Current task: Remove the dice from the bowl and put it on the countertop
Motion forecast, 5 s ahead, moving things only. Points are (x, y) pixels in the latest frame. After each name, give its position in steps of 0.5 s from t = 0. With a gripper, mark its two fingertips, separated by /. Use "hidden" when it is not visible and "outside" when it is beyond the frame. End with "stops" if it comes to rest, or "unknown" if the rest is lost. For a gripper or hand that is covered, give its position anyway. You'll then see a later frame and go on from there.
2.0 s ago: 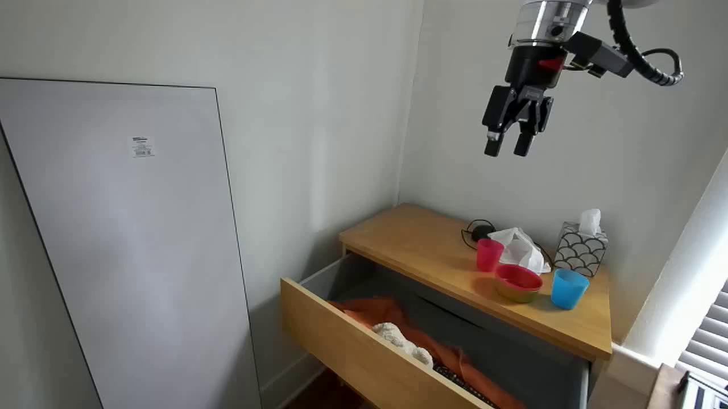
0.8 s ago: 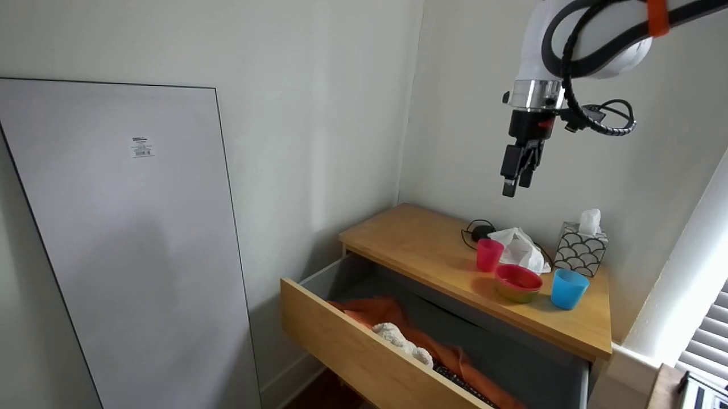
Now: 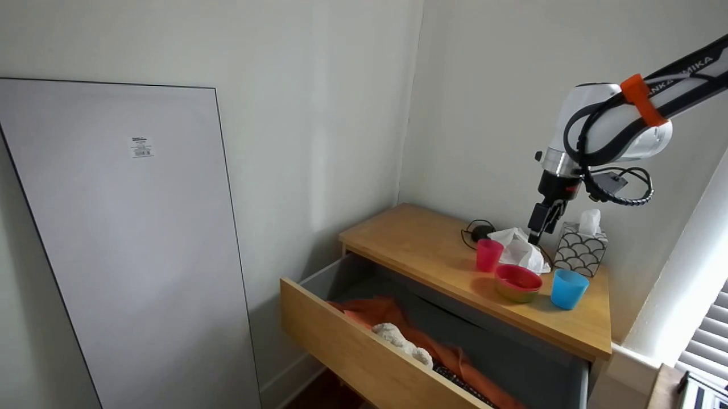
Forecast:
small red dice: (510, 282) (510, 282) (510, 282) (510, 282) (510, 282) (510, 282) (510, 282) (509, 281) (508, 281) (504, 267) (496, 241)
gripper: (547, 232)/(534, 243) (542, 231)/(530, 243) (530, 247)/(522, 262) (523, 261)/(518, 271) (523, 265)/(519, 274) (520, 274)/(517, 281) (515, 277)/(513, 283) (507, 279)/(505, 284) (507, 284)/(505, 288) (505, 273)/(503, 276) (501, 235)/(500, 238)

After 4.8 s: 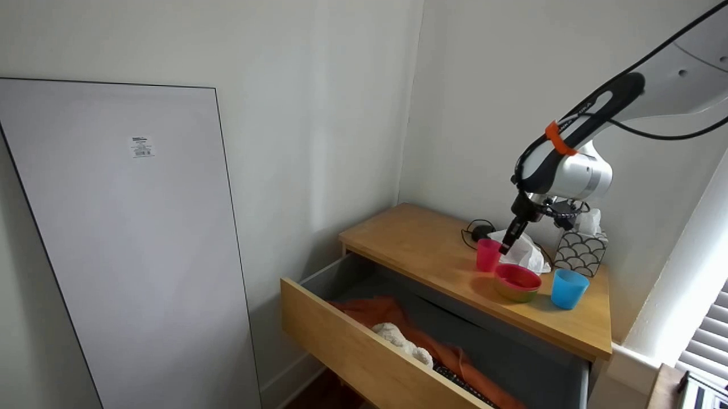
small red dice: (502, 253) (487, 225) (480, 224) (465, 221) (450, 220) (439, 219) (435, 213) (435, 206) (421, 220) (395, 242) (387, 241)
gripper: (504, 250)/(503, 253) (489, 222)/(487, 224) (485, 222)/(482, 224) (467, 215)/(464, 218) (453, 217)/(451, 220) (442, 218)/(440, 221) (440, 207)/(437, 210) (445, 196)/(439, 201) (451, 190)/(436, 204) (453, 191)/(435, 206) (448, 189)/(430, 202)

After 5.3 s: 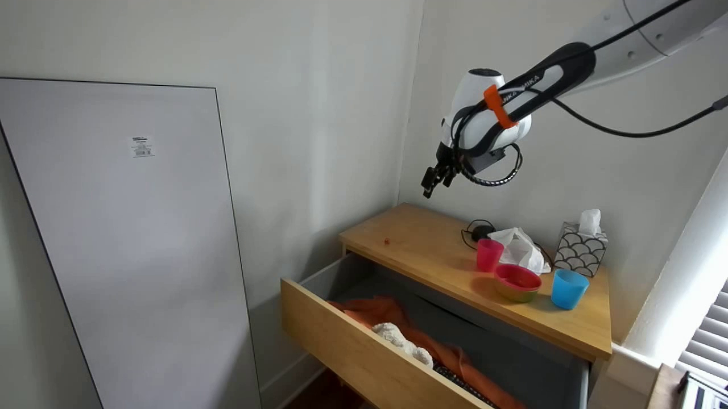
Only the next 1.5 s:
gripper: (445, 185)/(427, 196) (445, 186)/(427, 193) (463, 185)/(446, 192) (497, 171)/(482, 178)

